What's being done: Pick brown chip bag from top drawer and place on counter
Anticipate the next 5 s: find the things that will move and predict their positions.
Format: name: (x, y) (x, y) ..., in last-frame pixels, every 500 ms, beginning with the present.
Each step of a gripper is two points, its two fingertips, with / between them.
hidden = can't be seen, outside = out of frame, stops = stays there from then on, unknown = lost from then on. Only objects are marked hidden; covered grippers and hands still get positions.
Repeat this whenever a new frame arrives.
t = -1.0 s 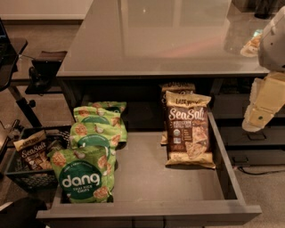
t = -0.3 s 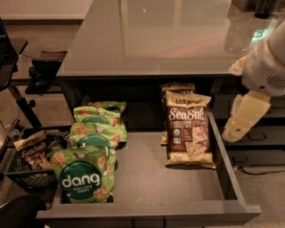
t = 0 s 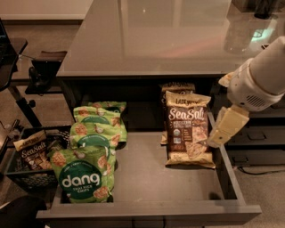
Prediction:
brown Sea Salt chip bag: (189, 130) (189, 130) (189, 130) (189, 130) (189, 130) (189, 130) (189, 130) (189, 130) (189, 130) (188, 134) (187, 137)
robot gripper: (212, 144)/(220, 82) (204, 139)/(217, 81) (199, 135)/(217, 80) (196, 132)/(219, 81) (192, 131)/(217, 85) (186, 136)/(208, 92) (183, 139)/(203, 98) (181, 141)/(200, 103) (181, 142)/(199, 105) (182, 136)/(196, 108) (184, 130)/(191, 116)

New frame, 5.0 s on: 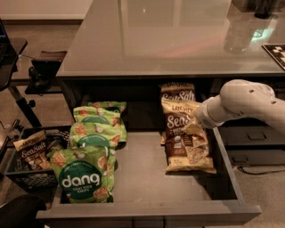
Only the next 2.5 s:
brown Sea Salt chip bag: (187, 137) (187, 136) (189, 137) (193, 136) (200, 127) (205, 122)
brown Sea Salt chip bag: (178, 114) (178, 110) stops
robot gripper: (184, 130)/(191, 116) (185, 127)/(189, 120) (187, 128)/(191, 122) (193, 127)/(197, 121) (204, 120)/(208, 111) (212, 115)/(216, 105)

